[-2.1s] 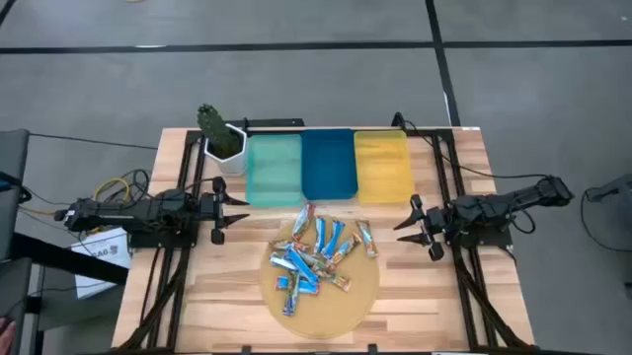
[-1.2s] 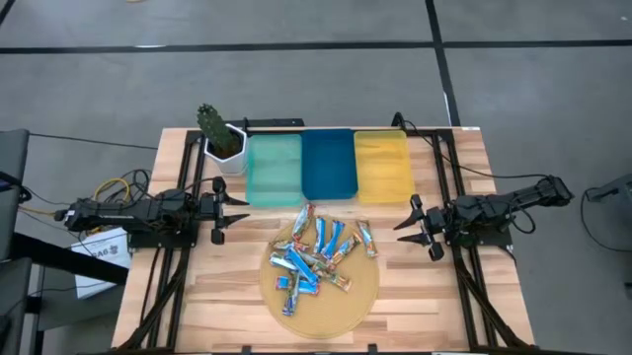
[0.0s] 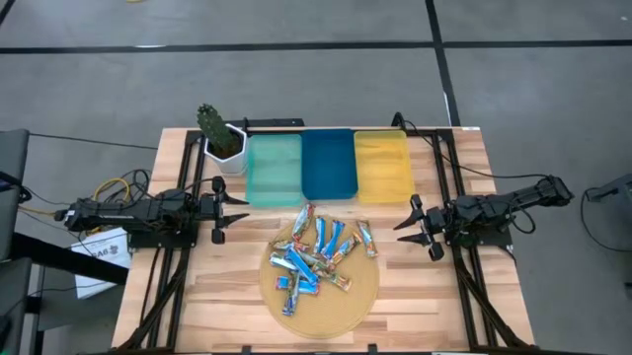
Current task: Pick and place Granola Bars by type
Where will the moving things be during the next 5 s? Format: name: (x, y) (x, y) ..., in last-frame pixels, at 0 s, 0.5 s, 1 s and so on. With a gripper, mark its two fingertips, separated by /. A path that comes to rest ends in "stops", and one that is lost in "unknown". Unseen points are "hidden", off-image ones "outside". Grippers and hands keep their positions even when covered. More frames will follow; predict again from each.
robot's left gripper: (250, 205)/(250, 215) (250, 206)/(250, 215) (251, 205)/(252, 214) (264, 208)/(264, 218) (289, 223)/(288, 233) (304, 233)/(305, 242) (303, 224)/(305, 233) (301, 214)/(305, 221) (302, 211)/(307, 217) (301, 209)/(308, 216) (307, 217)/(315, 227)

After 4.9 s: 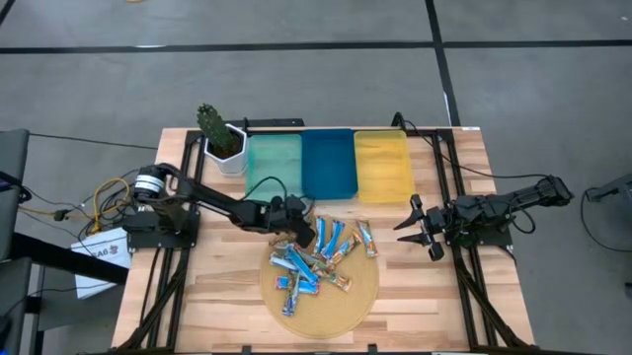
red and silver granola bar: (302, 222) hidden hidden hidden (313, 222) (315, 223) stops
robot's left gripper: (303, 216)/(312, 225) (309, 217)/(317, 225) (309, 219)/(312, 223) (311, 221)/(313, 223) (316, 218)/(318, 221) (314, 222)/(317, 226) (308, 220)/(315, 230) (305, 221)/(311, 230) (310, 225)/(315, 234) stops

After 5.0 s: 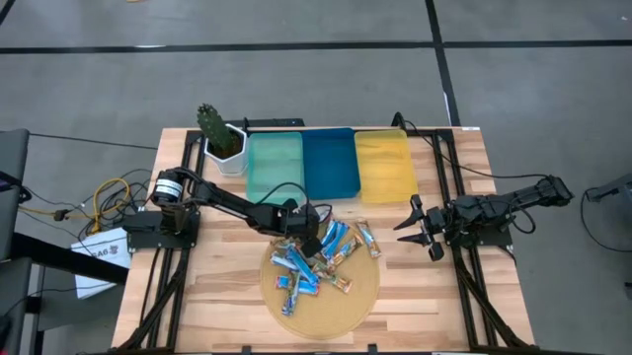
red and silver granola bar: (318, 223) (321, 219) (325, 212) (329, 201) (309, 182) (284, 161) hidden hidden hidden hidden (259, 179)
robot's left gripper: (311, 228)/(313, 231) (317, 226)/(318, 229) (325, 215)/(326, 218) (327, 206)/(328, 209) (315, 178)/(317, 180) (279, 158)/(282, 160) (264, 158)/(267, 160) (259, 171)/(262, 172) (257, 178)/(260, 179) (256, 177)/(262, 179) (261, 177)/(268, 180)

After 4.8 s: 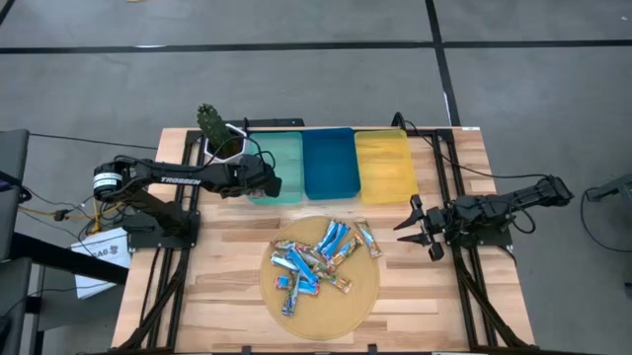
red and blue granola bar: (290, 246) (290, 246) (290, 246) (290, 246) (290, 246) (290, 246) (290, 246) (291, 246) (294, 245) (304, 241) (318, 225)
robot's left gripper: (257, 178)/(264, 180) (279, 181)/(284, 185) (301, 208)/(302, 216) (303, 229)/(302, 238) (288, 234)/(287, 242) (287, 241)/(286, 249) (284, 244)/(283, 252) (284, 246)/(283, 249) (284, 247)/(284, 248) (298, 242)/(298, 243) (319, 225)/(319, 225)

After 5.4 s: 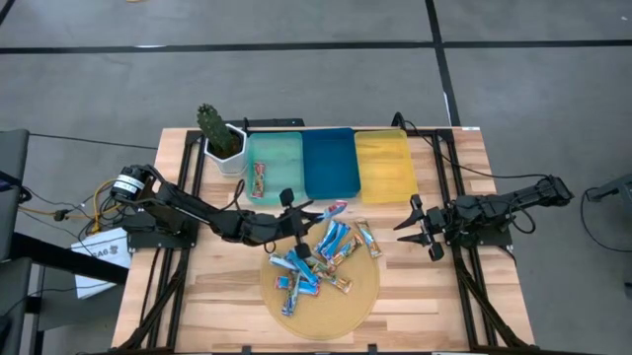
red and blue granola bar: (329, 212) (310, 178) (290, 157) (275, 159) (272, 168) (272, 175) (274, 177) hidden hidden (271, 180) (271, 180)
robot's left gripper: (324, 215)/(324, 215) (306, 183)/(306, 183) (288, 165)/(288, 165) (269, 169)/(270, 169) (269, 170)/(269, 170) (269, 179)/(269, 179) (273, 181)/(276, 182) (275, 179)/(280, 181) (295, 184)/(299, 189) (306, 221)/(308, 229) (297, 265)/(296, 273)

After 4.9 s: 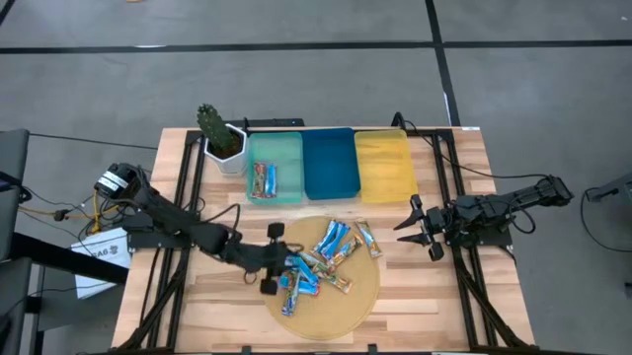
robot's left gripper: (300, 257)/(300, 266) (289, 279)/(288, 287) (290, 277)/(290, 285) (292, 287)/(295, 294) (290, 289)/(294, 295) (287, 283)/(292, 289) (285, 283)/(293, 291) (287, 287)/(294, 294) (292, 293)/(294, 295) (294, 295)/(295, 296) (315, 297)/(315, 297)

